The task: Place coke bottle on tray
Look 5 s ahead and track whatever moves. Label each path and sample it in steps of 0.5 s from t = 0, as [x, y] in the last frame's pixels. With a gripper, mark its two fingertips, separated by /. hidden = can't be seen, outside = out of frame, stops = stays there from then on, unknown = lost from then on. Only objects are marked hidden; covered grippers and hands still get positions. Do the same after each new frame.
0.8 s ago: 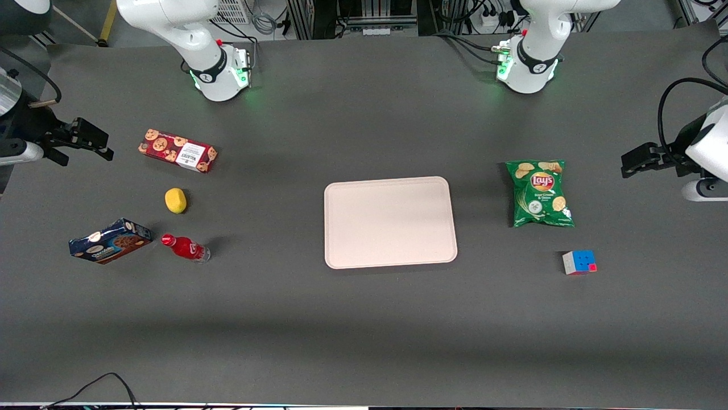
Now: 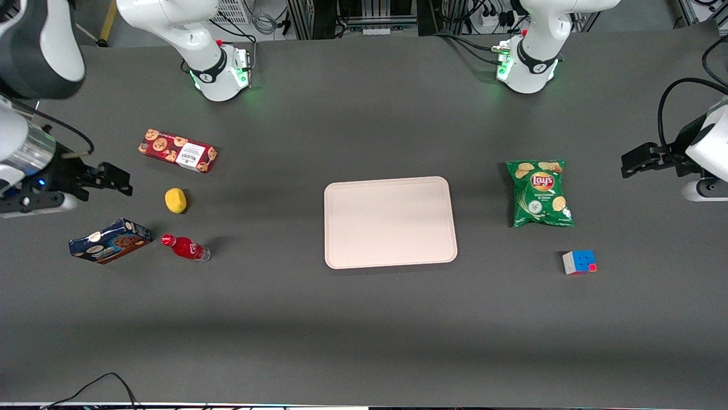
red coke bottle: [185, 247] [185, 247] [185, 247] [185, 248] [184, 248] [176, 234] [199, 204] [276, 182] [317, 193] [334, 210] [337, 216]
gripper: [89, 197]/[130, 192] [122, 232]/[159, 227] [147, 243]/[181, 238] [150, 243]/[182, 238] [164, 243]/[175, 241] [153, 233]/[165, 230] [149, 190]/[164, 186] [250, 157]/[265, 156] [305, 182]/[318, 184] [324, 198]/[336, 200] [326, 205]/[337, 207]

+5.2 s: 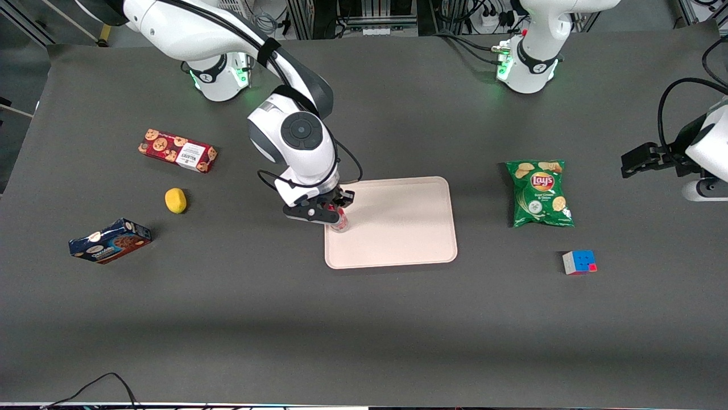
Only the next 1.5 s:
gripper: [326, 206]/[337, 208] [322, 206]/[345, 211] [279, 217]/[316, 221] [137, 223]/[179, 218]

